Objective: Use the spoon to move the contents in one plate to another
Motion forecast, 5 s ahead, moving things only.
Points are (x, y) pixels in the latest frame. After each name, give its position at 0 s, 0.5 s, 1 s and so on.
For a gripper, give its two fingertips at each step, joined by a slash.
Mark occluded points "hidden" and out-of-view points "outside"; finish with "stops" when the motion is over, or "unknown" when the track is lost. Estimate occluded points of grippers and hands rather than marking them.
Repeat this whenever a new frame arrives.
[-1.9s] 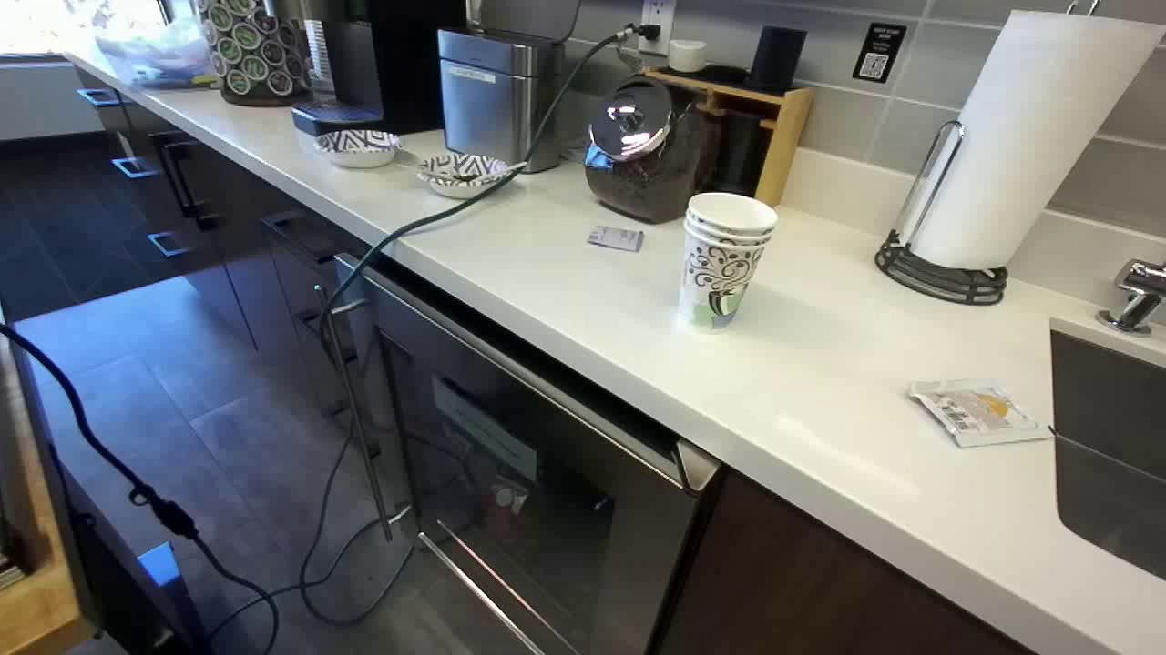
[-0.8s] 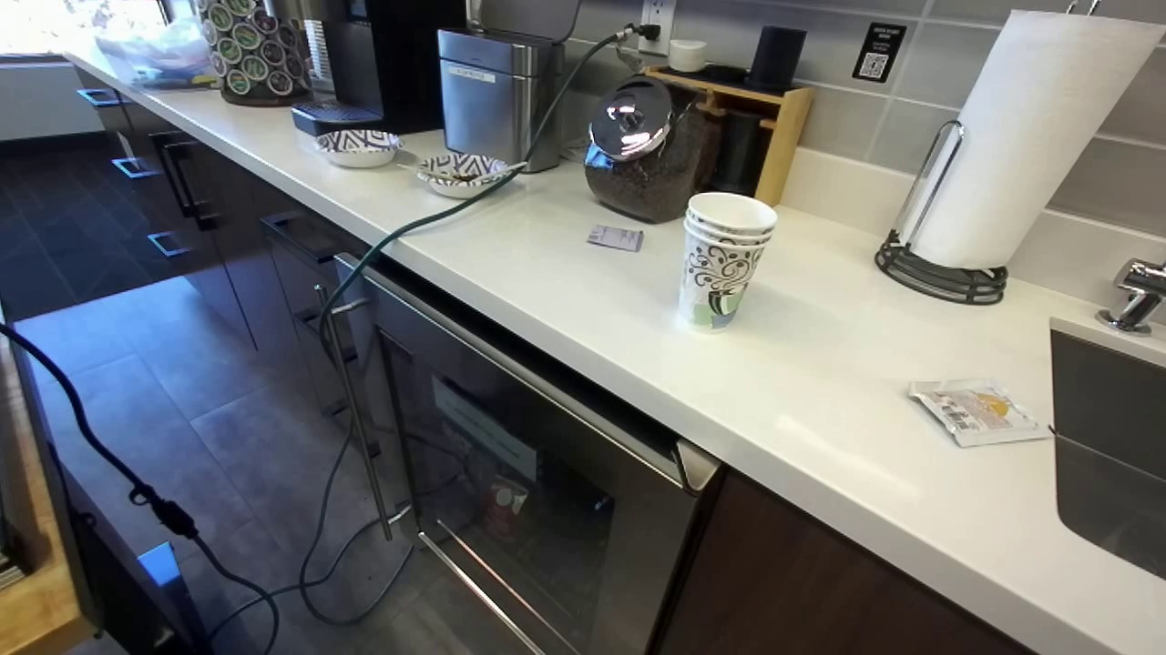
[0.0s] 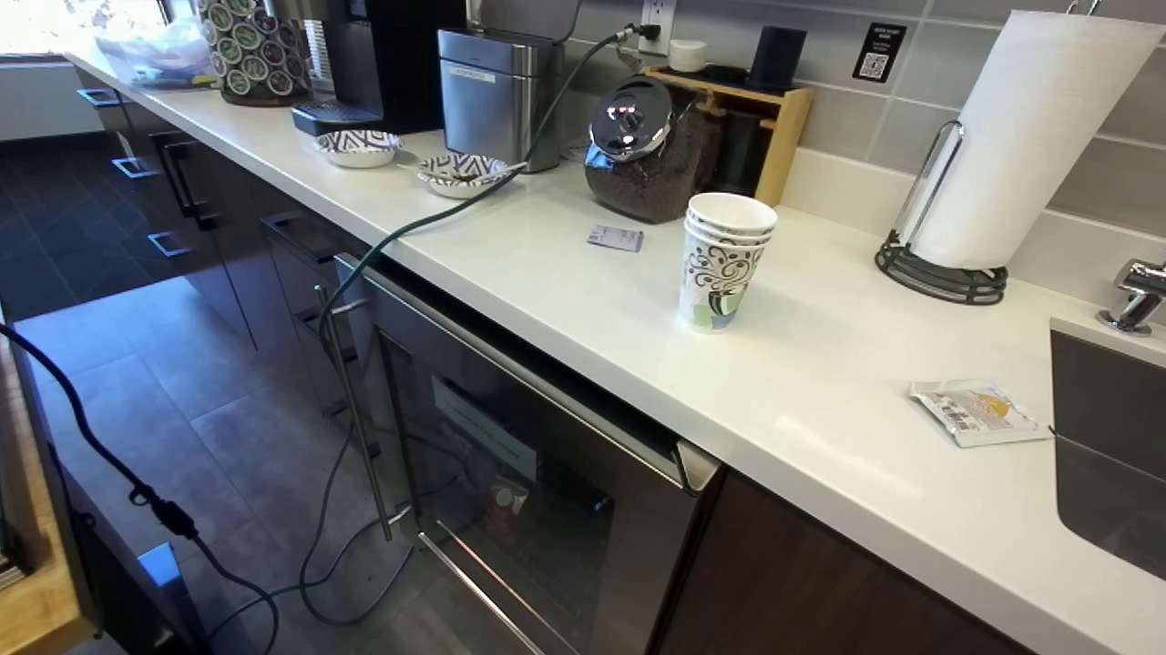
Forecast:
gripper: outside (439, 60)/(415, 12) (447, 66)/(424, 17) (462, 68)/(434, 18) (497, 121)/(469, 72) (503, 143)/(477, 96) (510, 156)/(484, 109) (530, 171)/(505, 127) (532, 175)/(517, 149) stops

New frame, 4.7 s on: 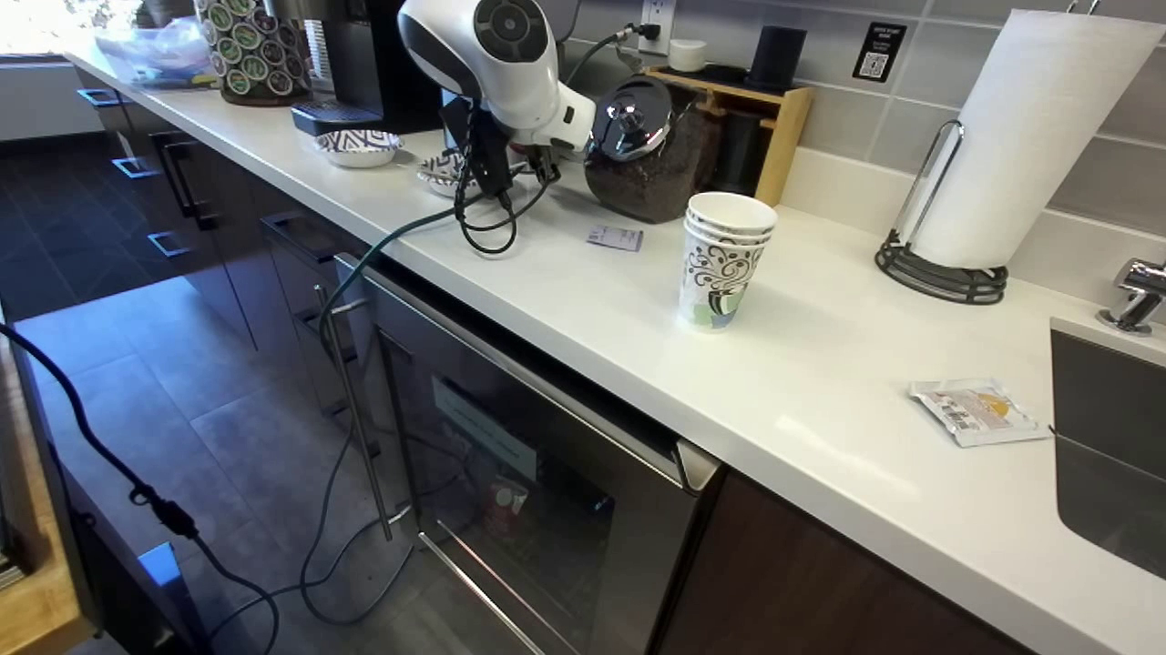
gripper: (542, 179)/(527, 153) (529, 178)/(516, 153) (511, 168)/(500, 147) (509, 168)/(497, 145) (511, 169)/(501, 151) (517, 168)/(504, 146) (516, 167)/(508, 152) (515, 173)/(507, 159) (517, 162)/(516, 159) (543, 131)/(541, 128) (538, 116)/(536, 113)

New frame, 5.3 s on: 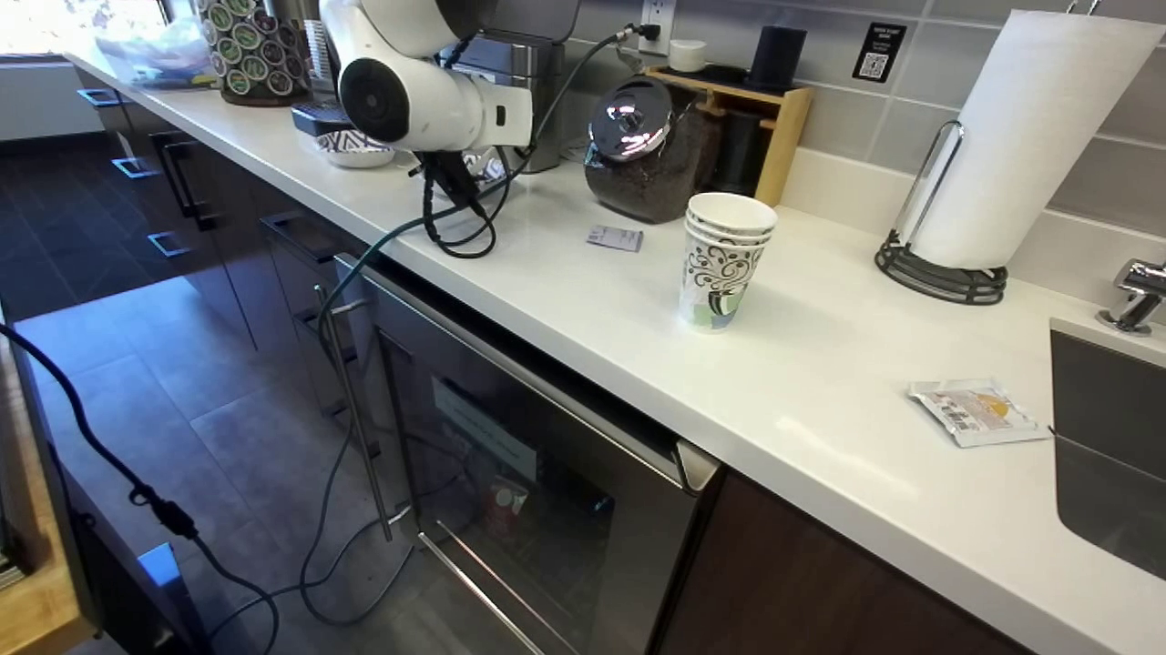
black-and-white patterned paper bowl: (461, 175) (457, 173) (446, 171) (434, 169) stops
gripper: (525, 124)/(524, 121) (522, 126)/(520, 125) (507, 141)/(506, 139) (493, 152)/(492, 149) (476, 153)/(475, 150) (470, 129)/(470, 126) (442, 109)/(441, 106) (427, 56)/(425, 53) (404, 50)/(402, 47) (400, 51)/(398, 48) (394, 55)/(392, 53)

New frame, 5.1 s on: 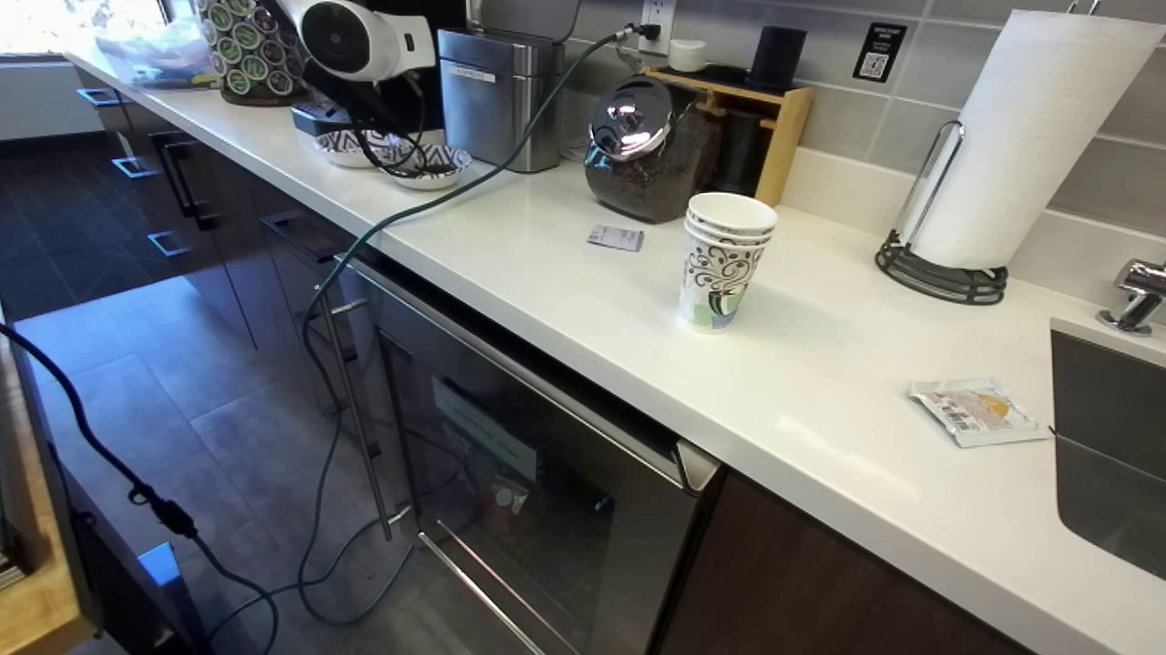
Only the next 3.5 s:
white plastic spoon: hidden (397, 67) (400, 67) (423, 76) (439, 102) (432, 145) (434, 158) (434, 158)
gripper: (395, 55)/(393, 53) (421, 33)/(419, 31) (434, 38)/(432, 36) (493, 47)/(492, 45) (496, 94)/(495, 91) (489, 128)/(488, 125) (487, 131)/(486, 129) (494, 137)/(480, 106)

